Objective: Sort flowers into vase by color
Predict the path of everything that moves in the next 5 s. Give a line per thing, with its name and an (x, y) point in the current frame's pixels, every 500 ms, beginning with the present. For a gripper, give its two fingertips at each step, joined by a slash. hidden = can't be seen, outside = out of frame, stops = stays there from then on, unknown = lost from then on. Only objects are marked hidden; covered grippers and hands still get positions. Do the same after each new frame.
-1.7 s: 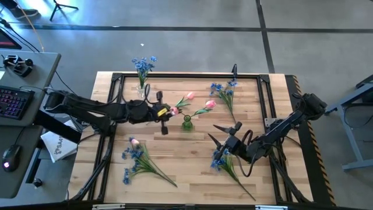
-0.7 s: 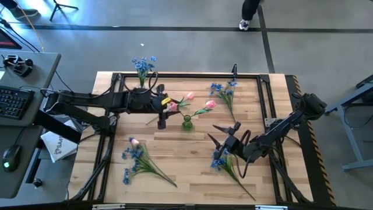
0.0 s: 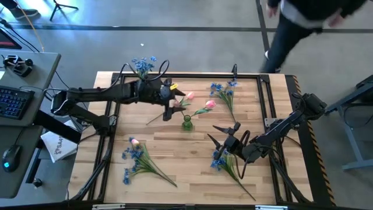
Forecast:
pink tulip: (173, 107) (173, 107) (173, 107) (173, 107) (173, 107) (175, 105) (177, 101) (180, 97) stops
blue flower bunch: (143, 166) (143, 166) (143, 163) (144, 158) (144, 153) (143, 145) (141, 136) (139, 127) (141, 126) (143, 122) (152, 122)
pale pink tulip: (150, 160) (150, 160) (150, 158) (151, 154) (151, 151) (152, 144) (152, 135) (153, 125) (154, 125) (159, 126) (161, 126)
robot's left gripper: (185, 96)/(185, 109) (171, 99)/(173, 114) (151, 138)/(156, 152) (141, 175)/(147, 183) (136, 165)/(141, 173) (138, 133)/(141, 141) (130, 135)/(139, 139) (136, 133)/(145, 135) (141, 133)/(144, 134) (140, 134)/(140, 134) (152, 133)/(152, 133)
robot's right gripper: (208, 134)/(213, 126) (208, 133)/(213, 126) (202, 136)/(205, 127) (201, 134)/(204, 126) (200, 136)/(203, 128) (200, 137)/(203, 129) (201, 137)/(204, 130) (202, 137)/(204, 130) (202, 137)/(204, 130) (202, 137)/(205, 130) (201, 142)/(203, 134)

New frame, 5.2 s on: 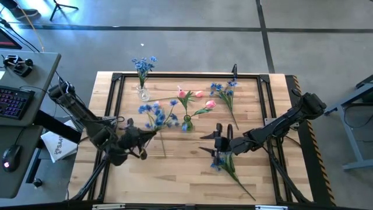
blue flower bunch: (157, 123) (168, 153) (171, 157) (172, 154) (173, 138) (174, 128) (172, 131) (167, 138) (160, 134) (147, 115) (134, 96)
robot's left gripper: (156, 132)/(156, 132) (176, 149)/(176, 149) (183, 154)/(183, 154) (185, 150)/(185, 150) (185, 139)/(185, 143) (185, 136)/(185, 143) (188, 132)/(189, 138) (188, 136)/(189, 138) (185, 135)/(185, 136) (174, 130)/(174, 130) (146, 94)/(146, 94)
robot's right gripper: (199, 147)/(200, 139) (193, 151)/(192, 142) (189, 151)/(188, 142) (186, 149)/(186, 147) (186, 144)/(186, 144) (186, 139)/(186, 139) (186, 140)/(186, 140) (186, 140)/(186, 140) (186, 140)/(186, 140) (189, 143)/(190, 138) (192, 145)/(193, 137)

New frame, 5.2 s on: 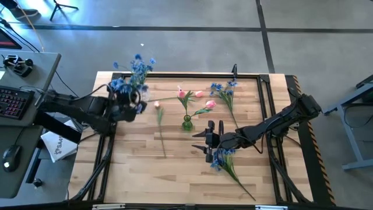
blue flower bunch: (129, 89) (135, 74) (137, 70) (137, 70) (138, 72) (138, 73) (137, 73) (138, 74) (138, 75) stops
robot's left gripper: (137, 84)/(137, 84) (135, 76)/(135, 76) (138, 72)/(138, 72) (141, 74)/(141, 74) (140, 76)/(141, 77) (134, 77)/(139, 81) (134, 77)/(137, 78) (136, 80)/(136, 80) (133, 80)/(138, 83) (123, 73)/(129, 77) (129, 91)/(132, 96)
robot's right gripper: (192, 145)/(193, 137) (192, 145)/(193, 137) (192, 145)/(193, 136) (191, 145)/(192, 136) (191, 145)/(192, 136) (191, 144)/(192, 136) (191, 144)/(192, 136) (191, 145)/(192, 136) (192, 144)/(193, 136) (191, 144)/(192, 136) (201, 146)/(202, 138)

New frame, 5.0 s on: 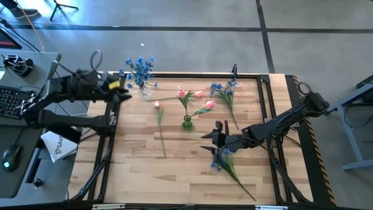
pale pink tulip: (160, 127) (160, 127) (160, 127) (160, 127) (160, 127) (160, 126) (161, 124) (166, 129) (178, 136) (185, 155) (181, 156)
robot's left gripper: (129, 91)/(132, 96) (150, 126)/(150, 133) (162, 141)/(165, 147) (164, 136)/(169, 139) (160, 130)/(165, 133) (157, 125)/(162, 127) (160, 127)/(160, 127) (163, 126)/(163, 126) (171, 133)/(171, 133) (184, 157)/(184, 157) (186, 153)/(186, 153)
robot's right gripper: (201, 146)/(202, 138) (215, 149)/(217, 141) (215, 139)/(218, 132) (212, 136)/(215, 130) (212, 135)/(215, 129) (212, 135)/(215, 129) (211, 135)/(214, 129) (211, 135)/(214, 129) (210, 135)/(213, 129) (206, 146)/(206, 138) (185, 152)/(185, 143)

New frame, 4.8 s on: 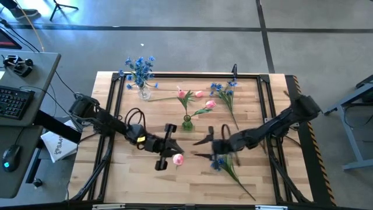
pale pink tulip: (178, 156) (185, 157) (191, 148) (183, 141) (183, 142) (182, 143) (181, 140) (175, 131) (168, 122) (178, 110) (178, 110)
robot's left gripper: (183, 154)/(183, 154) (186, 154)/(186, 154) (189, 145)/(189, 145) (185, 138)/(186, 143) (186, 140)/(186, 145) (186, 141)/(186, 144) (187, 142)/(187, 144) (187, 143)/(187, 143) (178, 118)/(178, 118) (182, 108)/(182, 108) (183, 109)/(183, 109)
robot's right gripper: (194, 154)/(193, 145) (183, 152)/(183, 147) (185, 148)/(185, 148) (189, 145)/(189, 145) (189, 146)/(189, 146) (189, 146)/(189, 146) (189, 145)/(189, 145) (190, 146)/(190, 145) (204, 136)/(207, 130) stops

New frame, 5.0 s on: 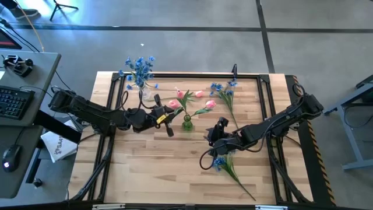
pale pink tulip: (178, 110) (181, 109) (181, 108) (180, 111) (178, 116) stops
robot's left gripper: (183, 109)/(183, 109) (183, 110)/(183, 110) (183, 107)/(183, 107) (184, 105)/(186, 109) (181, 107)/(182, 113) (169, 121)/(169, 128) (154, 131)/(156, 137) (150, 129)/(152, 134) stops
robot's right gripper: (204, 136)/(206, 130) (204, 136)/(206, 130) (204, 136)/(206, 130) (204, 136)/(206, 130) (204, 136)/(206, 130) (205, 137)/(207, 131) (223, 146)/(225, 141) (237, 136)/(240, 131) (231, 121)/(236, 117) (230, 115)/(235, 112) (231, 113)/(231, 113)

